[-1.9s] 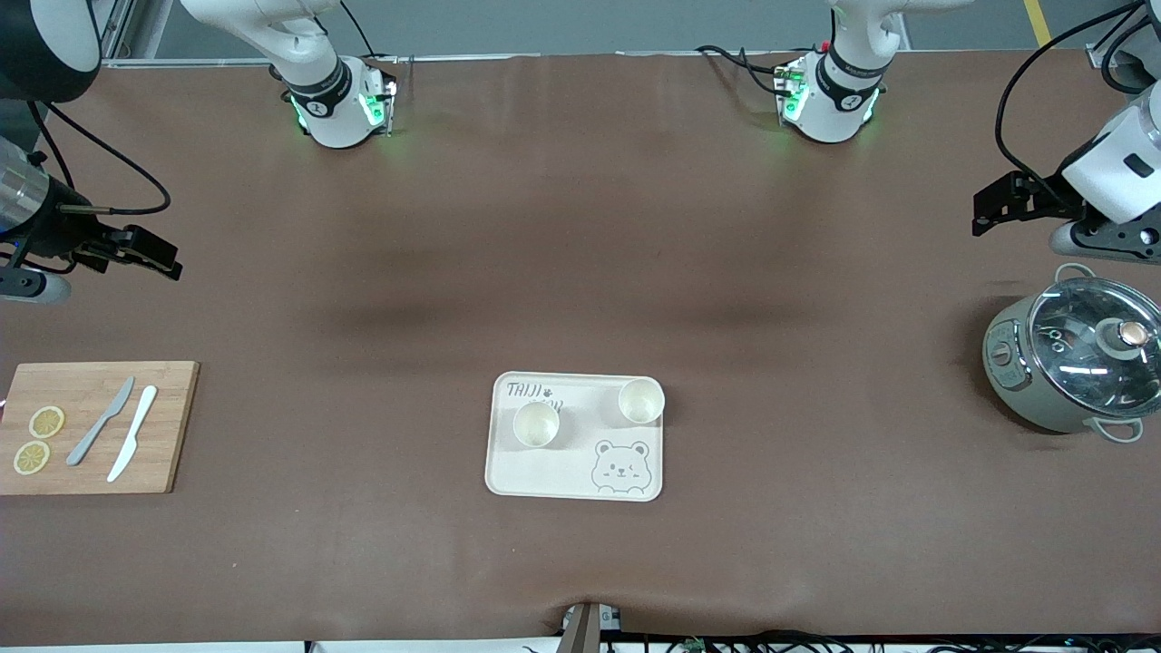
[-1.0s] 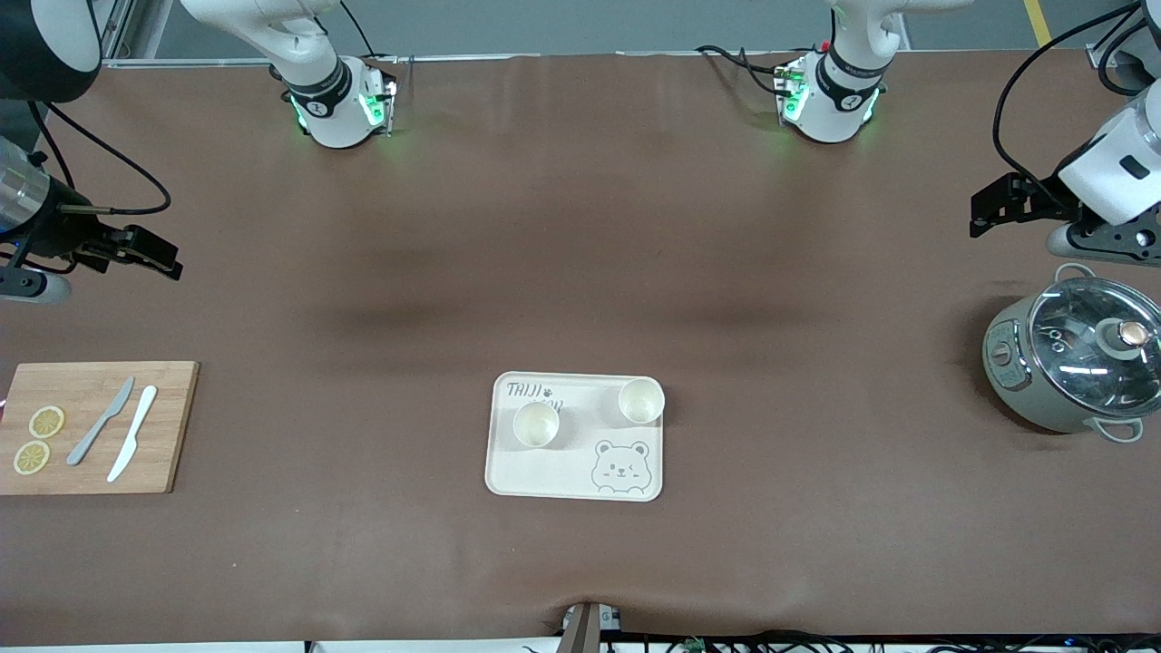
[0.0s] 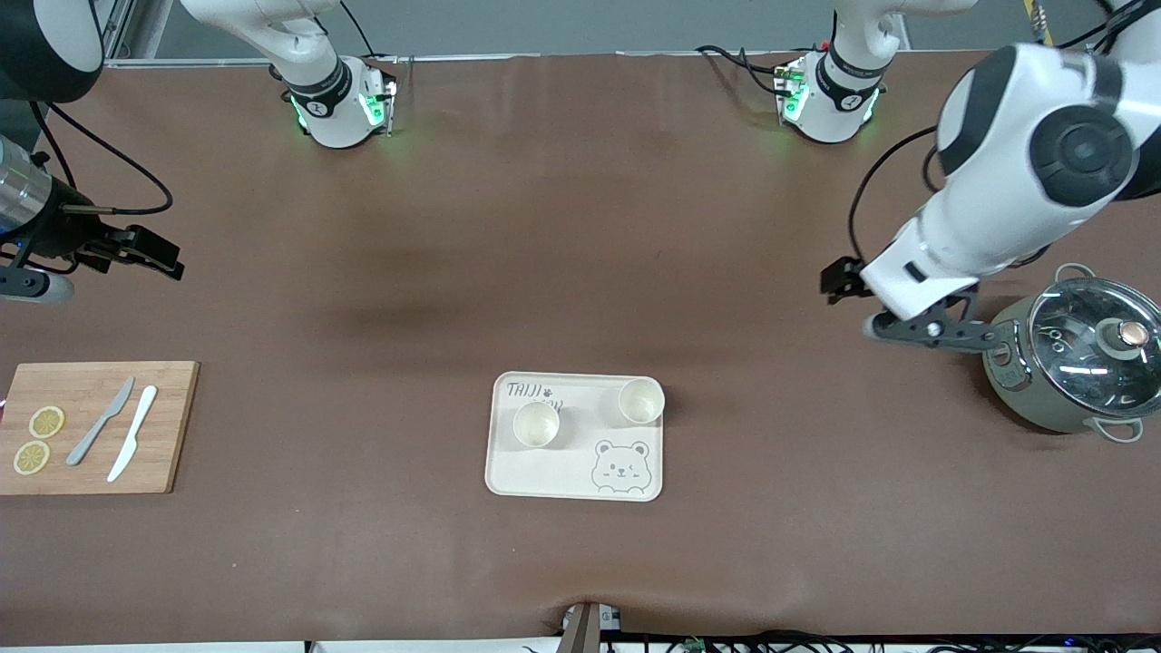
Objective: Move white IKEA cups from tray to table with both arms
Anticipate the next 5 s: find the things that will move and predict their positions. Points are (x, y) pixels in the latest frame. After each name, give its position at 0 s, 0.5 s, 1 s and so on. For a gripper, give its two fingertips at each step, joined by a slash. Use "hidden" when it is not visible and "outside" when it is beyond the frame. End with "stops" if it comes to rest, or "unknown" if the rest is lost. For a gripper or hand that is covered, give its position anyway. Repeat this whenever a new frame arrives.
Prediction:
robot's left gripper: (832, 298)/(900, 306) (746, 346)/(808, 351) (691, 357)/(749, 362) (662, 374)/(717, 380) (643, 384)/(696, 390) (641, 394)/(692, 399) (644, 403)/(695, 408) (643, 405)/(693, 410) (644, 405)/(679, 406) (657, 405)/(659, 405) (657, 406)/(659, 406)

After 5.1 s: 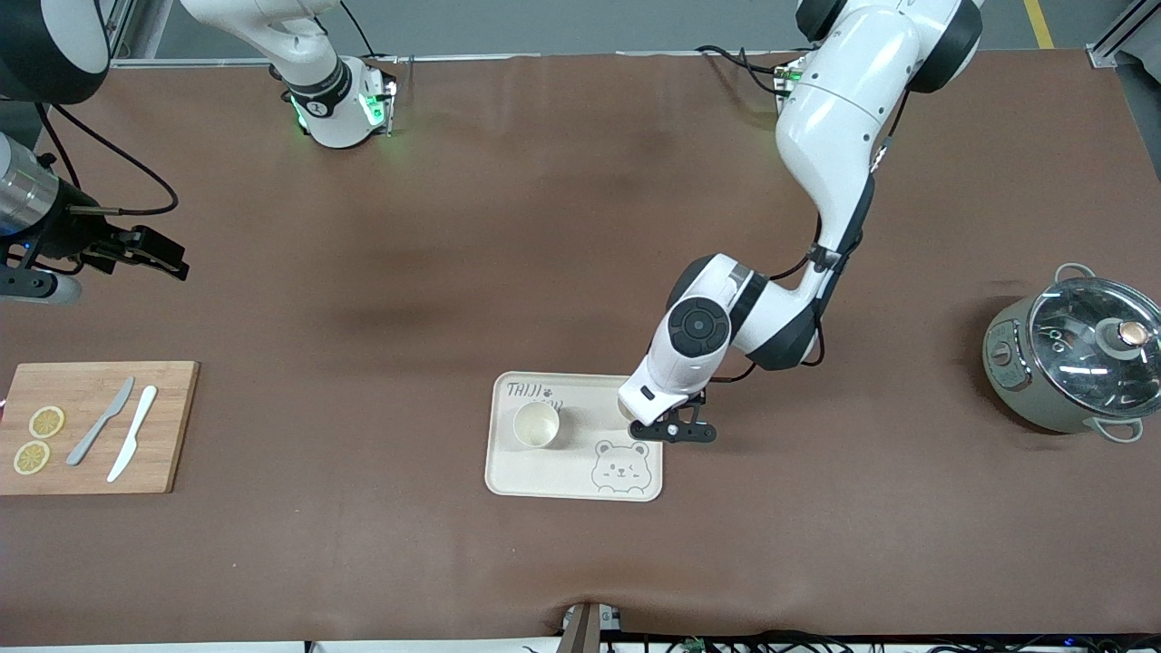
white cup: (640, 401) (646, 397) (712, 379) (783, 355) (825, 346) (859, 341) (874, 343) stops
robot's left gripper: (656, 406)/(658, 406) (664, 404)/(666, 405) (724, 390)/(726, 390) (802, 363)/(804, 364) (842, 356)/(844, 357) (878, 351)/(880, 351) (892, 351)/(894, 352) (895, 352)/(896, 353) (893, 353)/(894, 354) (874, 351)/(894, 361) (874, 352)/(898, 364)
robot's right gripper: (117, 268)/(184, 274) (117, 268)/(184, 274) (149, 270)/(215, 280) (262, 296)/(320, 313) (375, 342)/(426, 362) (396, 364)/(449, 382) (421, 382)/(466, 411) (429, 385)/(479, 405) (427, 388)/(480, 406) (457, 396)/(505, 420) (461, 410)/(506, 435)

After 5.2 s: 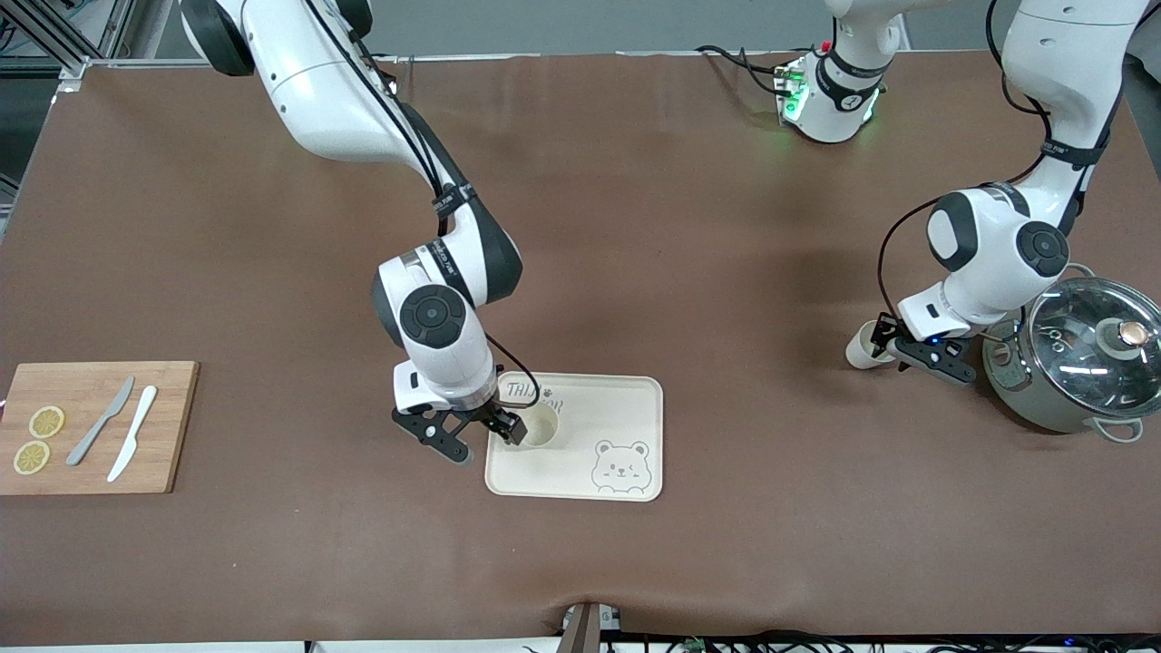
white cup: (535, 424) (535, 424) (535, 424) (535, 424) (535, 424) (535, 424) (534, 424) (534, 423) (532, 421) (530, 418) (458, 388)
robot's left gripper: (876, 354)/(901, 366) (887, 349)/(914, 363) (903, 332)/(934, 347) (935, 325)/(974, 339) (973, 334)/(1039, 347) (965, 349)/(1030, 357) (933, 357)/(1001, 361) (894, 342)/(966, 344) (934, 345)/(1010, 348) (973, 308)/(1051, 310) (1007, 265)/(1090, 266)
robot's right gripper: (465, 411)/(509, 438) (469, 406)/(511, 435) (478, 404)/(518, 432) (495, 394)/(535, 422) (497, 398)/(536, 425) (498, 400)/(538, 427) (506, 407)/(532, 425) (514, 414)/(524, 420) (519, 417)/(520, 418) (519, 415)/(520, 416) (476, 379)/(477, 379)

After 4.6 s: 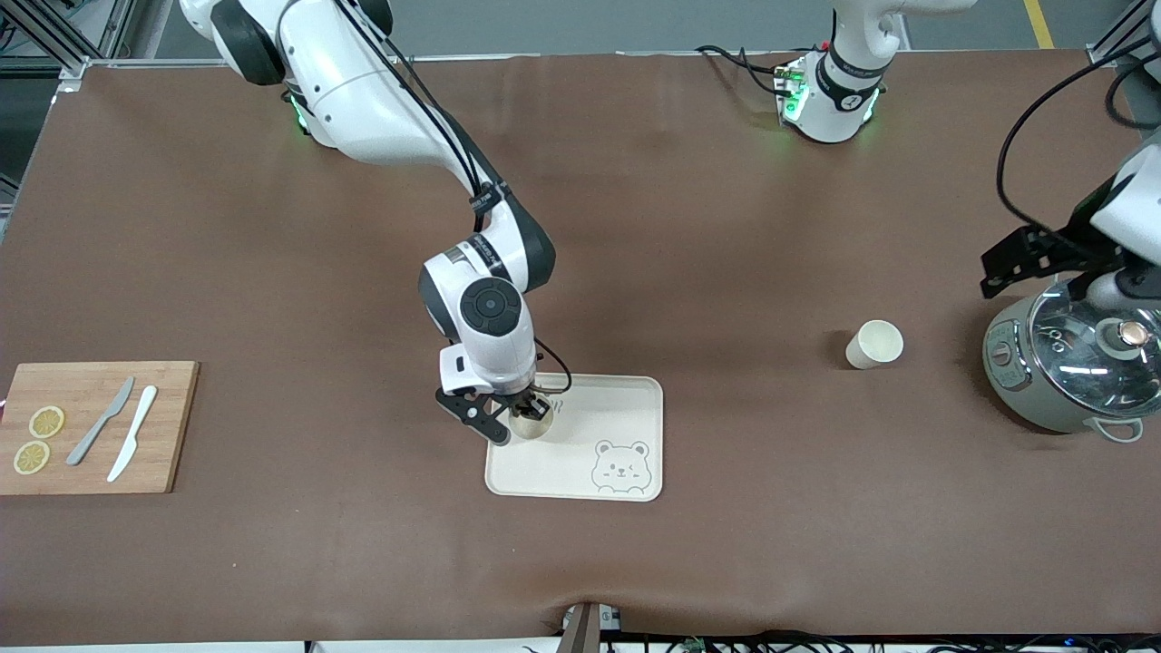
white cup: (530, 417) (436, 379) (328, 346) (250, 332) (272, 348) (297, 359) (297, 377) (297, 386) stops
robot's left gripper: (987, 292)/(1067, 294) (1004, 260)/(1086, 262) (988, 239)/(1066, 241) (972, 245)/(1049, 248) stops
robot's right gripper: (515, 409)/(517, 410) (443, 370)/(445, 371) (297, 341)/(299, 342) (215, 335)/(218, 335) (253, 352)/(255, 352) (280, 363)/(282, 363) (288, 385)/(289, 385) (277, 393)/(279, 393) (270, 396)/(284, 395) (241, 396)/(292, 393) (201, 372)/(256, 367)

